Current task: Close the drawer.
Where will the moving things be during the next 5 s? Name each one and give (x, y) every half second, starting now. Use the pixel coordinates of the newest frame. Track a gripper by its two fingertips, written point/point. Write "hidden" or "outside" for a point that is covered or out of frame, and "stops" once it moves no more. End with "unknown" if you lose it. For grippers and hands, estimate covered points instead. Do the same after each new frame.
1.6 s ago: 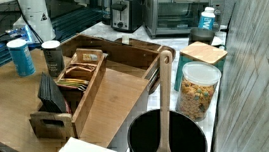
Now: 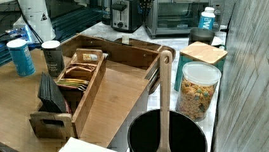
wooden drawer: (112, 61) (112, 61) (112, 61) (112, 61) (112, 61) (112, 61) (112, 61) (106, 68) (101, 75) hidden hidden
black robot gripper: (144, 21)/(146, 20) (148, 22)/(150, 21) (148, 26)/(151, 25) (143, 35)/(146, 35) (139, 42)/(142, 42) (135, 46)/(138, 46) (128, 46)/(131, 45) (122, 52)/(125, 52) (115, 60)/(118, 59) (111, 64)/(113, 64) (106, 69)/(109, 68)

